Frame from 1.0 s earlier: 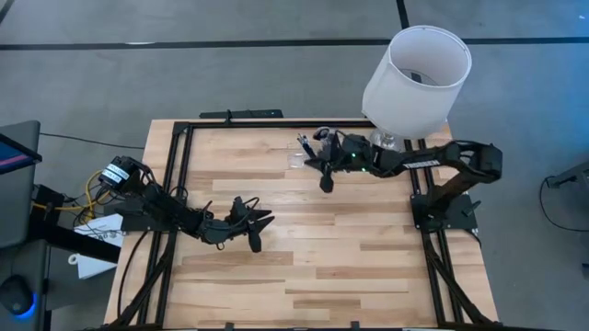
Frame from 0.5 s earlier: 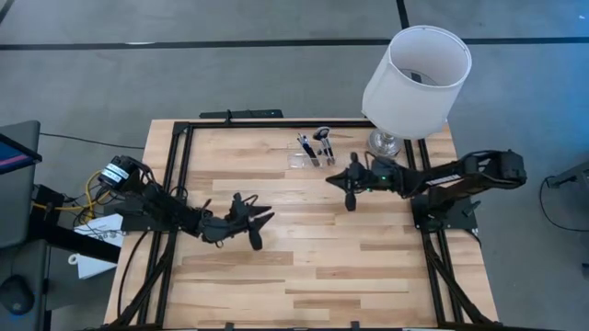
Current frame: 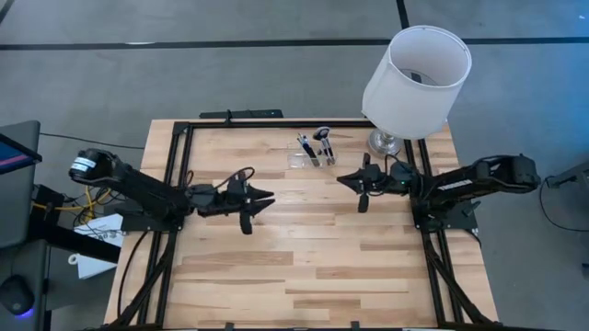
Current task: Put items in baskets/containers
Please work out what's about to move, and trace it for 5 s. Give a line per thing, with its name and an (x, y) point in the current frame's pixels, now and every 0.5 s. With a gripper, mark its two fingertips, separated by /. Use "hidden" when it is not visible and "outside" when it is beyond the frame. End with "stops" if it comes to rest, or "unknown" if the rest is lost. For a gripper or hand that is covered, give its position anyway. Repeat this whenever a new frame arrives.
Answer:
robot's left gripper: (275, 195)/(276, 200) (249, 199)/(249, 201) (233, 197)/(233, 197) (232, 198)/(232, 198) (229, 204)/(229, 204) (225, 203)/(225, 203) (227, 195)/(227, 195) (228, 189)/(228, 189) stops
robot's right gripper: (336, 179)/(336, 179) (348, 178)/(348, 178) (347, 193)/(347, 193) (347, 193)/(347, 193) (353, 192)/(353, 192) (358, 193)/(358, 193) (358, 193)/(358, 192) (360, 189)/(360, 189) (361, 189)/(362, 189) stops

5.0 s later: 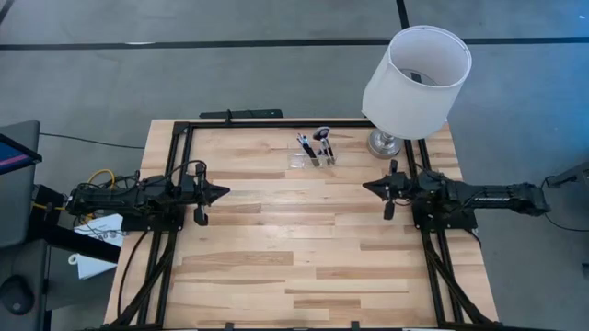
robot's right gripper: (362, 185)/(362, 185) (368, 196)/(368, 196) stops

